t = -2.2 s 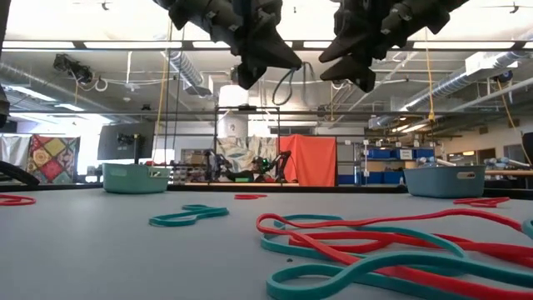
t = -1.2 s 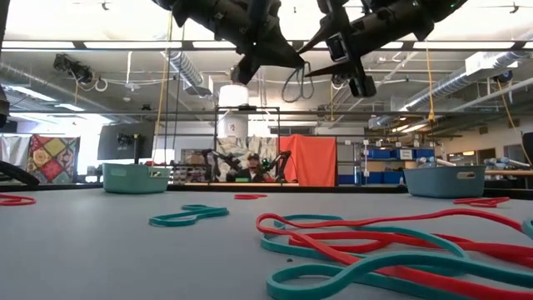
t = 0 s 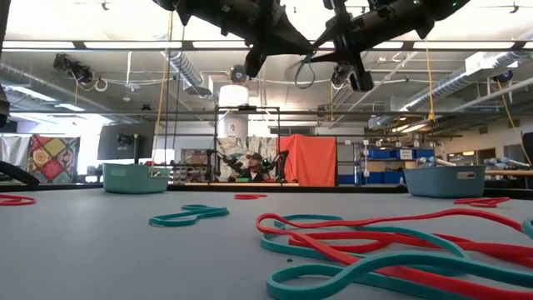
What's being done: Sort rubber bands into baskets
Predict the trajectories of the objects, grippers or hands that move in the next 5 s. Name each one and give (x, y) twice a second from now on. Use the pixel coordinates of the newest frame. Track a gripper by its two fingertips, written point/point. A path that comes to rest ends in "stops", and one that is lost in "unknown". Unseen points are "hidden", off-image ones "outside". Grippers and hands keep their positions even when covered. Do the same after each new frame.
teal rubber band: (303, 72) (350, 99) (397, 126) (444, 152) hidden hidden hidden hidden hidden hidden hidden
teal rubber band: (188, 215) (188, 215) (188, 215) (188, 215) (188, 215) (188, 215) (188, 215) (189, 215) (211, 201) (310, 125) (339, 76)
robot's left gripper: (313, 50)/(313, 50) (287, 90)/(292, 83) (271, 104)/(277, 98) (270, 106)/(275, 101) (269, 107)/(275, 101) (251, 131)/(256, 125) (208, 190)/(200, 190) (204, 225)/(196, 228) (225, 196)/(225, 196) (313, 84)/(313, 84) (327, 37)/(327, 37)
robot's right gripper: (301, 53)/(303, 61) (319, 88)/(319, 88) (397, 124)/(397, 124) (440, 142)/(442, 142) (441, 164)/(458, 162) (391, 130)/(407, 136) (386, 127)/(400, 135) (386, 127)/(399, 135) (381, 124)/(395, 132) (360, 59)/(359, 79) (341, 33)/(338, 53)

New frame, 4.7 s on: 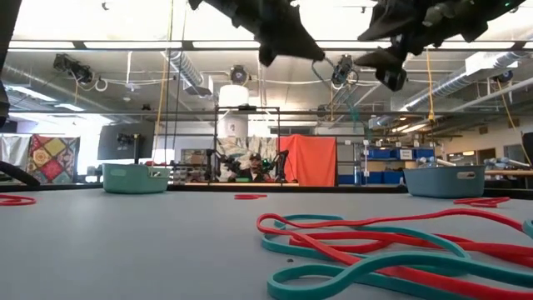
teal rubber band: (341, 95) (337, 63) (340, 73) (370, 100) (400, 127) (430, 153) (430, 146) (449, 135) (448, 152) hidden hidden
robot's left gripper: (323, 58)/(323, 58) (328, 34)/(328, 34) (320, 47)/(322, 43) (287, 87)/(293, 81) (284, 90)/(289, 83) (285, 89)/(286, 87) (283, 87)/(284, 87) (276, 93)/(277, 93) (276, 94)/(276, 94) (275, 94)/(277, 90) (243, 99)/(244, 98)
robot's right gripper: (359, 39)/(355, 62) (330, 34)/(328, 55) (321, 57)/(321, 57) (343, 70)/(343, 70) (406, 112)/(406, 112) (434, 141)/(434, 141) (429, 129)/(429, 129) (441, 117)/(442, 117) (443, 140)/(446, 140) (432, 146)/(450, 149) (399, 131)/(416, 141)

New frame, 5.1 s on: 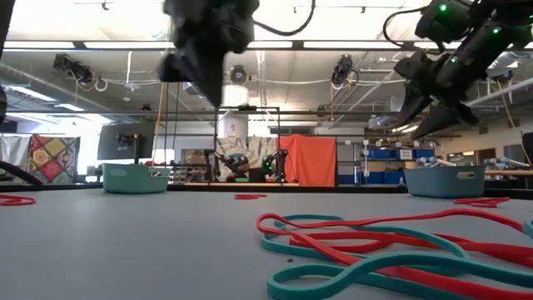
teal rubber band: hidden hidden hidden hidden hidden hidden (162, 102) (226, 83) (246, 84) (265, 102) (323, 131)
red rubber band: hidden hidden hidden hidden hidden hidden (85, 208) (96, 216) stops
robot's left gripper: (219, 106)/(220, 105) (51, 99)/(52, 98) outside outside outside outside (134, 51)/(134, 51) (237, 29)/(238, 28) (246, 38)/(246, 38) (251, 34)/(251, 32) (242, 43)/(244, 35)
robot's right gripper: (396, 127)/(412, 138) (388, 120)/(401, 130) (387, 117)/(400, 128) (387, 112)/(401, 127) (384, 104)/(400, 123) (369, 74)/(380, 101) (316, 45)/(320, 81) outside/(259, 36) (245, 15)/(248, 47) (251, 52)/(251, 54) (328, 78)/(328, 79)

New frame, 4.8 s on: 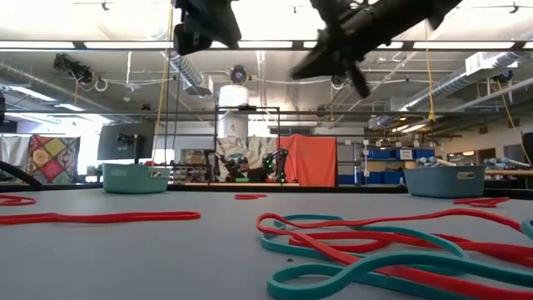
teal rubber band: (293, 129) (368, 134) (424, 141) hidden hidden hidden hidden hidden hidden hidden hidden
robot's left gripper: (236, 48)/(239, 41) (243, 44)/(245, 36) (250, 41)/(253, 34) (250, 44)/(253, 37) (264, 86)/(266, 78) (258, 91)/(259, 83) (290, 158)/(292, 152) (304, 227)/(306, 225) (309, 220)/(310, 220) (317, 204)/(320, 208) (306, 247)/(306, 248)
robot's right gripper: (291, 76)/(291, 76) (379, 99)/(380, 100) (420, 115)/(420, 114) (432, 134)/(441, 132) (450, 135)/(471, 131) (416, 127)/(435, 128) (379, 110)/(396, 117) (386, 109)/(403, 115) stops

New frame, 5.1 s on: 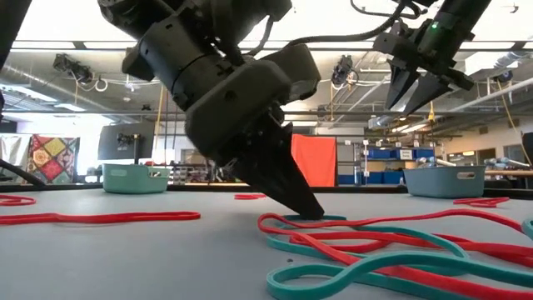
teal rubber band: (364, 243) (335, 182) (337, 63) (358, 107) (396, 133) (439, 143) (441, 152) hidden hidden hidden hidden
red rubber band: (401, 250) (425, 242) (456, 256) stops
red rubber band: (415, 247) (433, 238) (438, 234) stops
robot's left gripper: (308, 242)/(308, 243) (322, 120)/(322, 120) (339, 13)/(339, 13) (319, 32)/(322, 27) (319, 42)/(323, 34) (336, 20)/(342, 10) (336, 20)/(343, 9) (343, 52)/(348, 42) (370, 92)/(373, 70) (347, 101)/(342, 76) (438, 163)/(459, 143)
robot's right gripper: (388, 108)/(405, 115) (406, 84)/(407, 103) (326, 46)/(331, 71) (335, 72)/(336, 72) (414, 115)/(414, 115) (432, 122)/(433, 121) (436, 135)/(444, 133) (415, 138)/(427, 138) (406, 128)/(417, 130) (413, 119)/(427, 123) (419, 143)/(430, 143)

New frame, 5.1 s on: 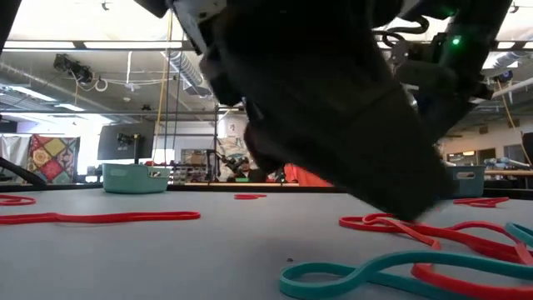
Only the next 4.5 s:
teal rubber band: (407, 272) (409, 275) (399, 267) (385, 202) (391, 91) (397, 28) (395, 62) (393, 112) (411, 132) (429, 151)
red rubber band: (456, 256) (457, 257) (458, 254) (456, 244) (456, 241) stops
robot's left gripper: (417, 209)/(438, 195) (367, 276)/(383, 279) outside (395, 26)/(395, 26) outside outside outside outside (330, 16)/(332, 0) (285, 87)/(285, 79)
robot's right gripper: (420, 144)/(430, 144) (436, 141)/(444, 141) (444, 140)/(451, 139) (449, 119)/(453, 127) outside/(385, 4) outside/(372, 4) (363, 11)/(363, 13) (377, 104)/(377, 104) (402, 132)/(402, 132) (420, 143)/(420, 142)

